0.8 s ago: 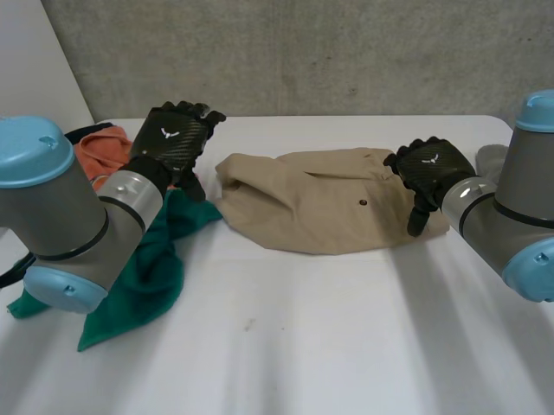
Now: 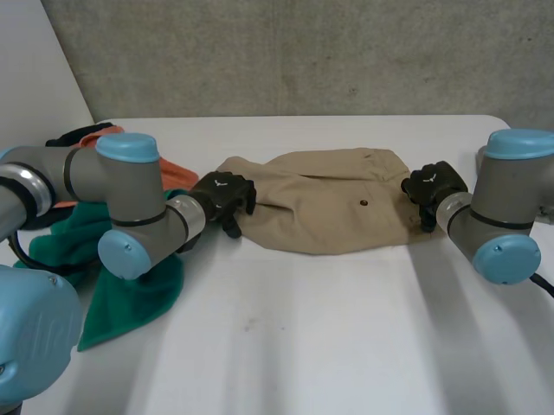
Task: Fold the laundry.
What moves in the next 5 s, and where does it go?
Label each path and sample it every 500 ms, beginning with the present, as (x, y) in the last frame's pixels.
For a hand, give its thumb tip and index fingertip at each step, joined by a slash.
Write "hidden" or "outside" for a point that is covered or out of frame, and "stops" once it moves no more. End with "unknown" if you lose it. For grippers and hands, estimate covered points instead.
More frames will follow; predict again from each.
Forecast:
khaki shorts: (329, 201) (340, 209) (350, 218) (355, 225) (352, 231) (348, 236) (327, 158) (301, 98) (306, 214) (310, 268) (312, 290)
left black-gloved robot hand: (235, 234)/(250, 211) (221, 234)/(240, 190) (207, 233)/(229, 170) (199, 227)/(221, 159) (202, 214)/(218, 162) (205, 201)/(216, 166) (207, 193)/(214, 168) outside (211, 242)/(228, 213) (222, 230)/(251, 189) (237, 232)/(264, 195)
right black-gloved robot hand: (428, 228)/(407, 192) (416, 217)/(399, 171) (405, 206)/(391, 151) (400, 199)/(387, 143) (404, 200)/(389, 155) (408, 201)/(390, 167) (410, 201)/(391, 174) outside (398, 254)/(378, 231) (418, 298)/(394, 275) (426, 315)/(400, 292)

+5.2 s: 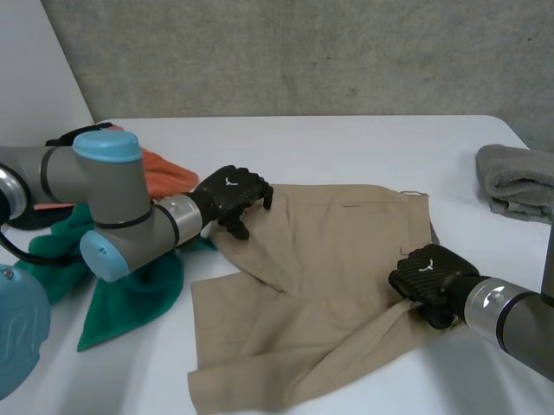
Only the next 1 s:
left black-gloved robot hand: (243, 236)/(267, 206) (237, 227)/(247, 213) (199, 250)/(213, 228)

